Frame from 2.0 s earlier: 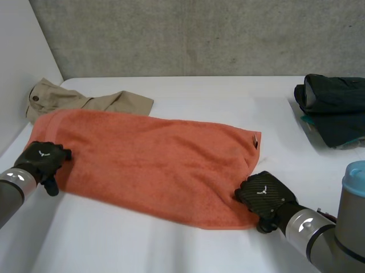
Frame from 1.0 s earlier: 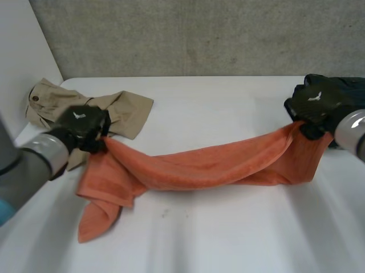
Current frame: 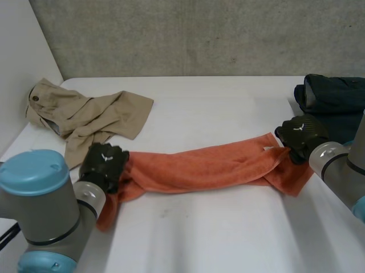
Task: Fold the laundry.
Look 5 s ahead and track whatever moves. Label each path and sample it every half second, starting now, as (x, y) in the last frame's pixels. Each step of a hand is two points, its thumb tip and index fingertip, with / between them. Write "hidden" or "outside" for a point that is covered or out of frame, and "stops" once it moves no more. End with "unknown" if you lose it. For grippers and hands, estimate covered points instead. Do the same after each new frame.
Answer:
orange towel: (200, 171) (197, 146) (194, 120) (191, 94) (201, 111) (207, 124) (200, 125) (222, 60) (194, 108) (205, 131) (203, 131)
left robot hand: (115, 188)/(123, 169) (112, 162)/(118, 145) (108, 136)/(114, 121) (105, 111)/(109, 97) (112, 130)/(117, 116) (107, 138)/(114, 122) (58, 96)/(65, 80) (72, 18)/(78, 7) (108, 124)/(115, 108) (117, 158)/(128, 139) (110, 162)/(121, 144)
right robot hand: (293, 159)/(280, 139) (295, 141)/(283, 122) (296, 124)/(286, 106) (298, 106)/(289, 89) (294, 133)/(284, 115) (303, 139)/(292, 121) (360, 64)/(348, 50) (333, 24)/(331, 7) (287, 124)/(278, 105) (283, 170)/(270, 150) (285, 169)/(273, 149)

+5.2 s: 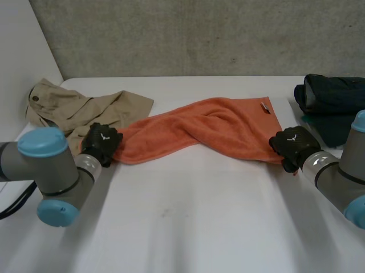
orange towel: (202, 130) (211, 100) (220, 70) (197, 44) (197, 96) (200, 131) (200, 131) (204, 135) (220, 118) (242, 25) (223, 94)
left robot hand: (107, 164)/(118, 146) (92, 104)/(100, 88) (77, 43)/(83, 31) (90, 69)/(95, 52) (101, 131)/(110, 111) (103, 164)/(114, 144) (99, 152)/(108, 133) (92, 136)/(100, 119) (78, 130)/(84, 115) outside outside
right robot hand: (286, 168)/(274, 148) (306, 108)/(298, 89) (326, 48)/(322, 30) (304, 73)/(296, 55) (300, 123)/(290, 104) (304, 150)/(293, 131) (309, 147)/(298, 129) (327, 138)/(316, 120) (363, 118)/(351, 100) outside outside

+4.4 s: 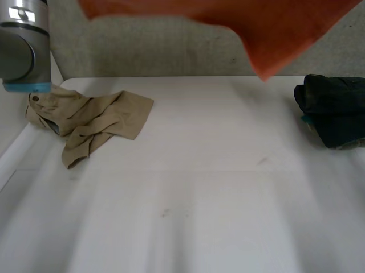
orange towel: (245, 11) (227, 80) (209, 149) (207, 154) (208, 146) (211, 147) (224, 150) (229, 152) (233, 154) (237, 155) (242, 155)
dark folded clothes: (336, 109) (336, 109) (336, 109) (334, 109) (331, 110) (331, 111) (331, 112) stops
left robot hand: outside outside (83, 165)/(98, 143) (95, 148)/(109, 115) (107, 135)/(121, 91) (108, 155)/(122, 109) (107, 157)/(121, 108) (107, 161)/(121, 110) (107, 165)/(121, 112) (107, 168)/(121, 114) (107, 170)/(121, 116)
right robot hand: outside outside (334, 163)/(313, 142) (321, 145)/(302, 114) (310, 137)/(294, 97) (327, 172)/(312, 146) (359, 161)/(347, 148) (361, 164)/(349, 150) (363, 168)/(351, 152) (364, 171)/(355, 154) (364, 172)/(363, 154)

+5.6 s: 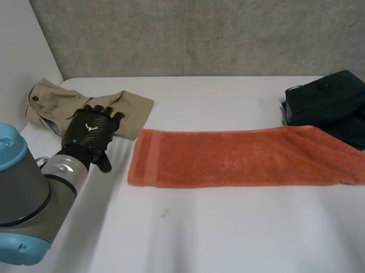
orange towel: (251, 158) (256, 158) (250, 157) (227, 155) (217, 162) (213, 164) (207, 169) (195, 172) (194, 170) (190, 165) (186, 160)
left robot hand: (107, 170)/(121, 115) (109, 173)/(124, 119) (104, 171)/(119, 115) (120, 166)/(135, 110) (177, 165)/(197, 111) (154, 173)/(162, 127) (129, 152)/(138, 93) (141, 147)/(148, 89) (172, 199)/(179, 149) (187, 179)/(207, 125) (202, 159)/(236, 101)
right robot hand: outside outside outside (234, 140)/(214, 110) (253, 184)/(232, 138) (269, 174)/(253, 148) (248, 157)/(227, 127) (208, 169)/(177, 122) (222, 185)/(205, 144) (216, 185)/(198, 150) (209, 185)/(192, 156)

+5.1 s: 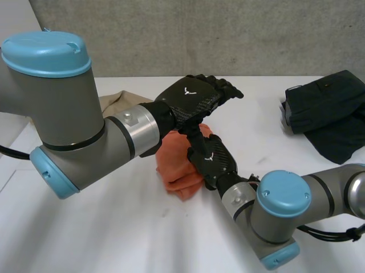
orange towel: (185, 159) (216, 110) (343, 56) (348, 94) (346, 92) stops
khaki shorts: (88, 117) (88, 117) (88, 117) (88, 117) (88, 117) (88, 117) (91, 118) (146, 143) (201, 169) (215, 169) (200, 146)
left robot hand: (205, 155)/(241, 96) (188, 123)/(225, 62) (192, 117)/(230, 50) (197, 125)/(237, 60) (218, 135)/(266, 65) (135, 137)/(164, 85) (73, 141)/(83, 110) (114, 161)/(127, 119) (154, 181)/(170, 127) (160, 159)/(170, 115) (166, 115)/(170, 90)
right robot hand: (208, 185)/(190, 157) (236, 122)/(222, 93) (364, 67)/(362, 41) outside outside outside (267, 177)/(238, 131) (276, 176)/(251, 126) (285, 174)/(263, 122) (288, 175)/(267, 123) (290, 173)/(271, 123)

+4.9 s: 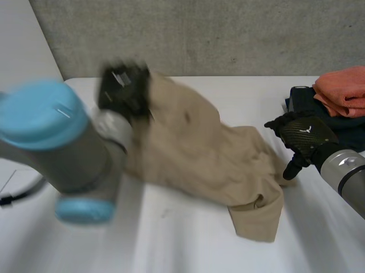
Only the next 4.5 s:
khaki shorts: (202, 155) (188, 111) (208, 167) (208, 166) (198, 113) (181, 73) (182, 145) (184, 155) (179, 148) (174, 139)
left robot hand: (146, 118)/(147, 94) (244, 102)/(260, 77) (182, 116)/(194, 65) (154, 134)/(162, 107) (137, 144)/(143, 132) outside (129, 196)/(144, 167) (133, 181)/(154, 148) (109, 171)/(128, 141) (78, 165)/(93, 139)
right robot hand: (286, 177)/(266, 125) (303, 158)/(291, 114) (313, 105)/(287, 66) (261, 126)/(248, 103) (230, 138)/(225, 125) outside (257, 181)/(244, 168) (260, 190)/(248, 178) (279, 175)/(261, 156) (302, 156)/(276, 129)

